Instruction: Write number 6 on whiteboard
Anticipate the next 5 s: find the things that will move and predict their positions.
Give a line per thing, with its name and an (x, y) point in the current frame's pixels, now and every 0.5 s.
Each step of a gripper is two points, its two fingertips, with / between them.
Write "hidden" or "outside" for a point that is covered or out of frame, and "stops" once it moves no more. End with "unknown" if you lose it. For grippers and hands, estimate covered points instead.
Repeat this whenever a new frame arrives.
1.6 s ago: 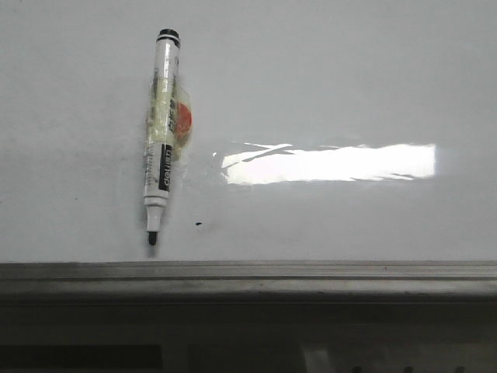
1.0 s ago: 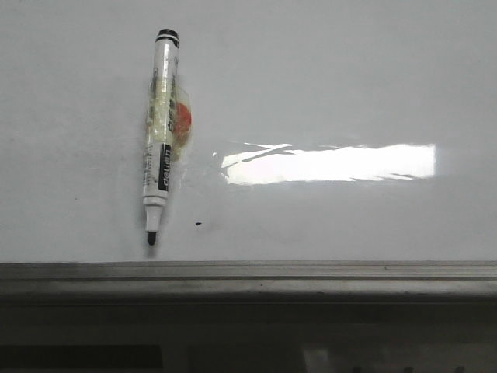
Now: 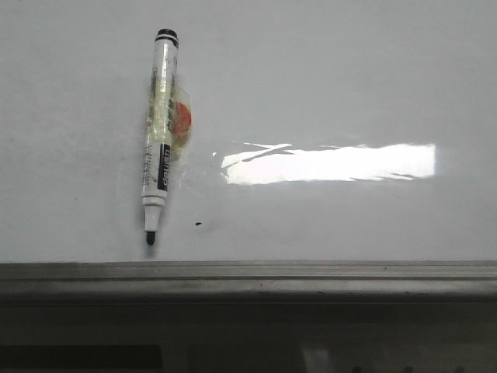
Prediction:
white marker with taped red magnet: (163, 131) (163, 131) (163, 131) (163, 131) (162, 131) (169, 132) (169, 103) (134, 46) (109, 33) (105, 39) (87, 54)
left gripper: outside outside outside outside outside (192, 154)/(143, 170) (182, 153)/(155, 160) (141, 106)/(131, 103) (116, 87)/(125, 66) (109, 101)/(128, 66) (92, 138)/(123, 93)

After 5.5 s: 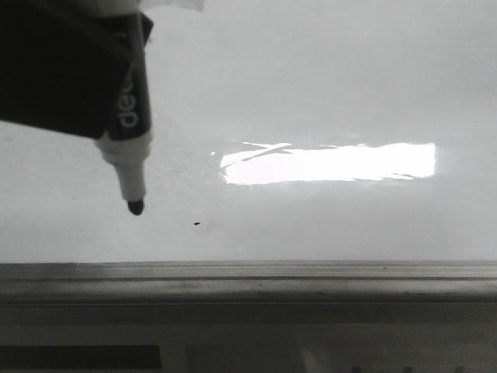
white marker with taped red magnet: (115, 39) (107, 44) (89, 54) (182, 30) (238, 16) hidden hidden hidden hidden hidden (381, 3)
left gripper: (115, 101)/(136, 66) (106, 114)/(131, 75) (92, 138)/(124, 92) outside outside outside outside outside outside outside outside

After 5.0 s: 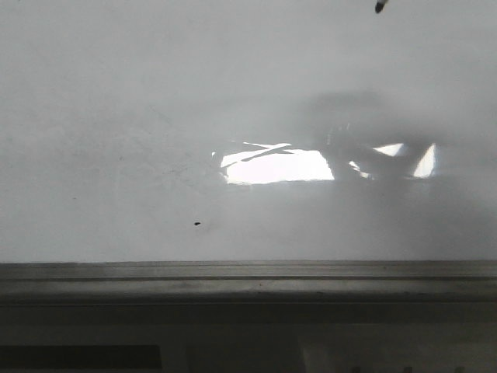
white marker with taped red magnet: (381, 3) (376, 9) (349, 11) (349, 27) (349, 44) (347, 44) (342, 32) (337, 23) (344, 18) (384, 20) (374, 23)
left gripper: outside outside outside outside outside outside outside outside outside (30, 85)/(47, 62) (124, 136)/(130, 85)

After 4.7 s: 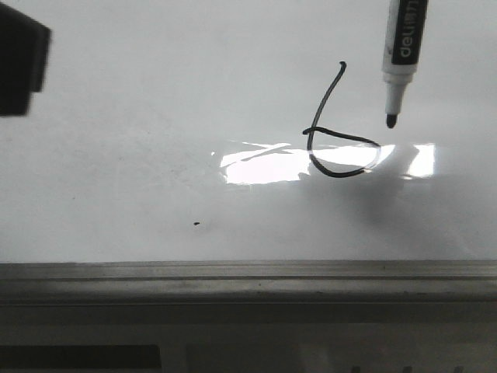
white marker with taped red magnet: (406, 23) (352, 23) (307, 23) (306, 21) (317, 22) (351, 32) (282, 37) (260, 42) (268, 47) stops
left gripper: (30, 85)/(47, 62) (187, 170)/(186, 100) (316, 231)/(300, 127) (322, 213)/(301, 119) (321, 195)/(299, 110) (312, 172)/(289, 96) (320, 159)/(291, 91) (337, 136)/(299, 92) (361, 107)/(311, 97) (346, 95)/(305, 88) (349, 95)/(307, 89)

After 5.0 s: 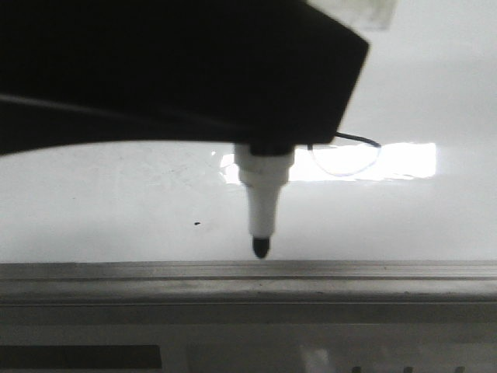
white marker with taped red magnet: (269, 47) (262, 35) (235, 45) (207, 54) (195, 58) (193, 58) (193, 58) (198, 71) (201, 82) stops
left gripper: (349, 95)/(307, 89) (315, 113)/(280, 105) (275, 109)/(240, 105) (235, 105)/(201, 105) (218, 103)/(183, 105) (216, 103)/(181, 104) (215, 103)/(180, 104) (220, 103)/(183, 105) (246, 91)/(179, 99) outside outside

